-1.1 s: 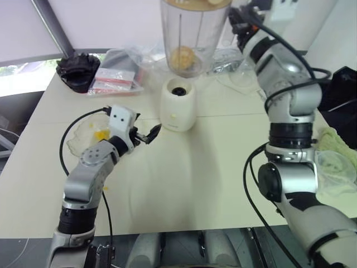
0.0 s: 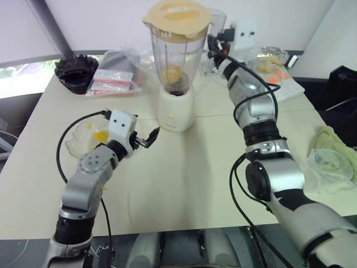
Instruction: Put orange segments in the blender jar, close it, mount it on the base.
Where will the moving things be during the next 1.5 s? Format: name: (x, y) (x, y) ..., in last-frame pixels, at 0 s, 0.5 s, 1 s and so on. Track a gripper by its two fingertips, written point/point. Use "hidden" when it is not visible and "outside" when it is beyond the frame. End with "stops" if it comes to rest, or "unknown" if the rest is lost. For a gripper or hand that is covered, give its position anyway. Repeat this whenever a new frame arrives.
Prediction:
clear blender jar with yellow lid: (178, 45) (180, 53) (180, 53) (177, 52)
right gripper: (209, 35)/(214, 35) (210, 46)/(215, 46) (209, 50)/(217, 49) (203, 61)/(223, 55)

